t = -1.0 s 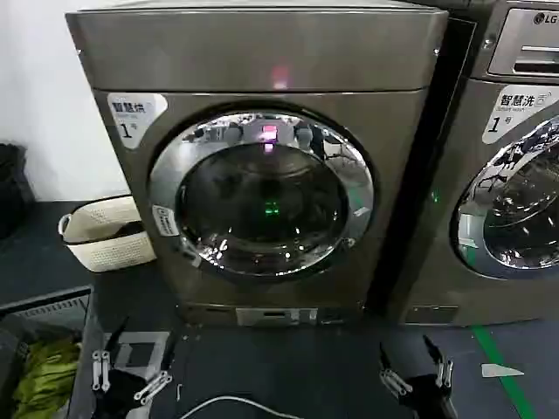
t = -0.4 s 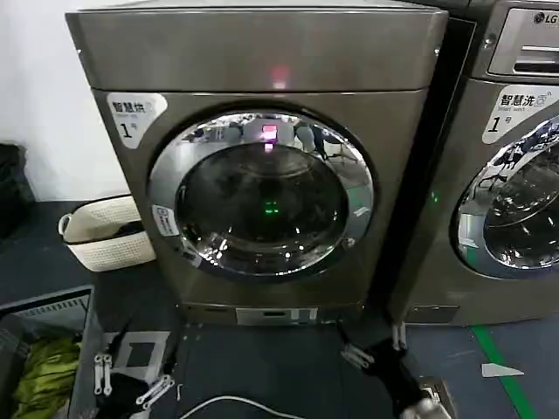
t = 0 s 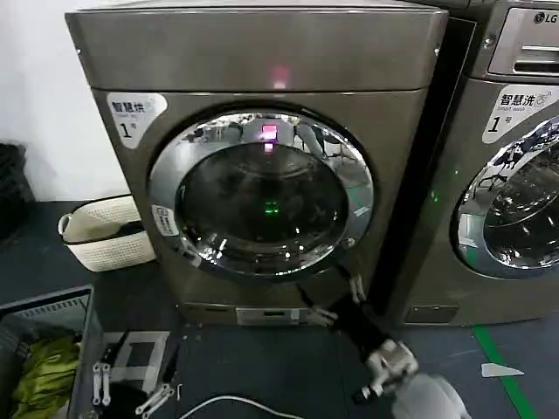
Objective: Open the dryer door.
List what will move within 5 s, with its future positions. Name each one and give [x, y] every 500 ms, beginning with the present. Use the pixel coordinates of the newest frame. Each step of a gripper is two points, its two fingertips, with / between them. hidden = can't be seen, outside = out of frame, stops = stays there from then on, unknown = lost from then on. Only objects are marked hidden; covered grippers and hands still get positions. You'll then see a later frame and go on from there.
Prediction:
round chrome and glass dryer door: [262, 194] [262, 194] [262, 194] [262, 194] [262, 194] [262, 194] [259, 210] [256, 226] [257, 248] [267, 268] [270, 271]
left gripper: [128, 330]/[179, 344] [128, 336]/[177, 351] [126, 338]/[175, 353] [123, 337]/[173, 352] [117, 338]/[168, 352] [109, 339]/[162, 353] [84, 314]/[136, 328] [59, 289]/[111, 303] [51, 259]/[98, 278] [144, 237]/[194, 272] [218, 262]/[253, 307]
right gripper: [297, 285]/[338, 264] [253, 253]/[291, 228] [217, 239]/[254, 210] [187, 237]/[224, 204] [169, 239]/[204, 204] [157, 237]/[186, 206] [173, 287]/[194, 241] [189, 337]/[201, 275] [222, 399]/[224, 319] [313, 324]/[348, 276] outside

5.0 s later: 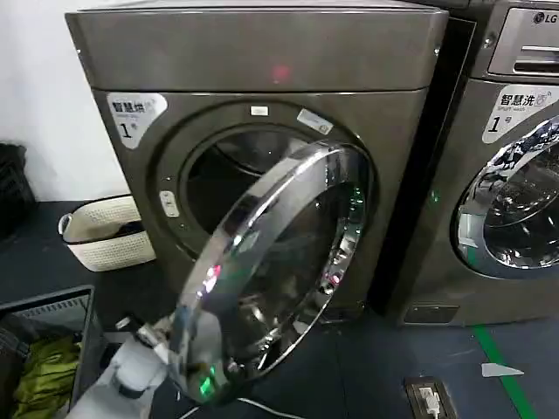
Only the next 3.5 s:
round chrome and glass dryer door: [270, 271] [373, 291] [470, 279] [486, 257] [486, 247] stops
left gripper: [218, 262]/[253, 307] [313, 247]/[347, 301] [384, 251]/[411, 297] [430, 253]/[448, 296] [411, 271]/[415, 320] [244, 285]/[235, 313] [58, 289]/[45, 306] outside

